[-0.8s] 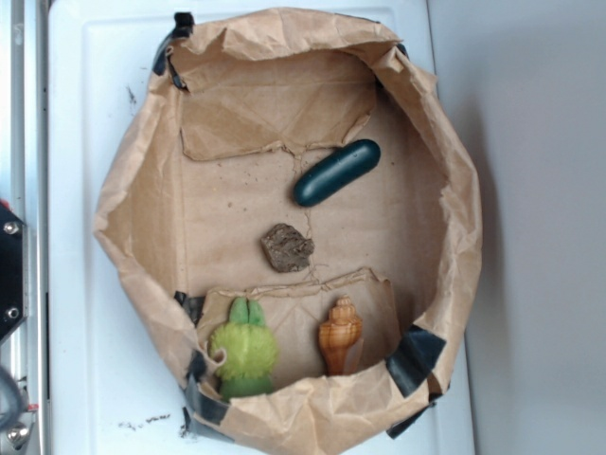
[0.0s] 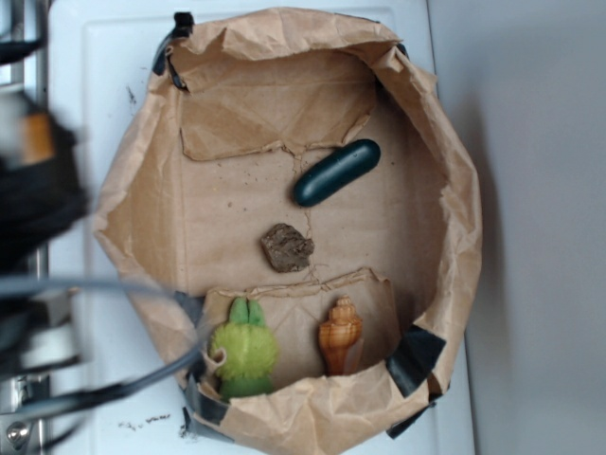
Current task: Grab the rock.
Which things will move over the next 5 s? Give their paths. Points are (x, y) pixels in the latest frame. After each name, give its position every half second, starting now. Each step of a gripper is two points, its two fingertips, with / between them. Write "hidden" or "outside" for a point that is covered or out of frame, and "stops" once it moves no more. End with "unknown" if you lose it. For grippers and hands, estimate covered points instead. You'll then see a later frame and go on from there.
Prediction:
black robot gripper: outside (294, 254)/(273, 150) (294, 254)/(273, 150) (318, 245)/(292, 150) (342, 237)/(311, 150) (342, 225)/(313, 149) (320, 229)/(296, 151) (288, 258)/(269, 160) (306, 267)/(287, 171) (308, 273)/(295, 185) (304, 291)/(294, 203)

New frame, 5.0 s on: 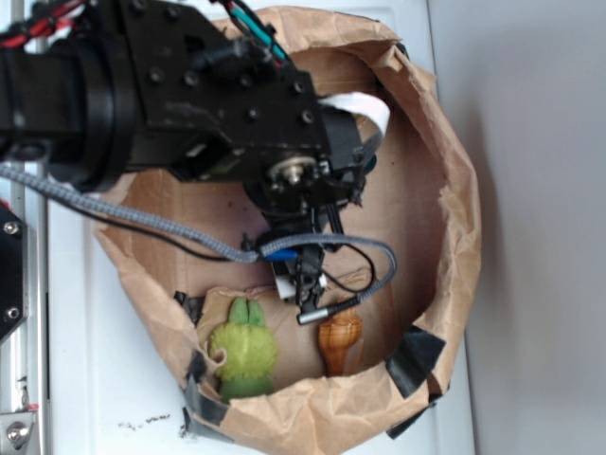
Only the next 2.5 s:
black robot gripper: (304, 291)/(294, 203) (309, 303)/(298, 216) (299, 296)/(293, 210) (294, 284)/(288, 231) (270, 285)/(262, 232) (252, 286)/(242, 233)

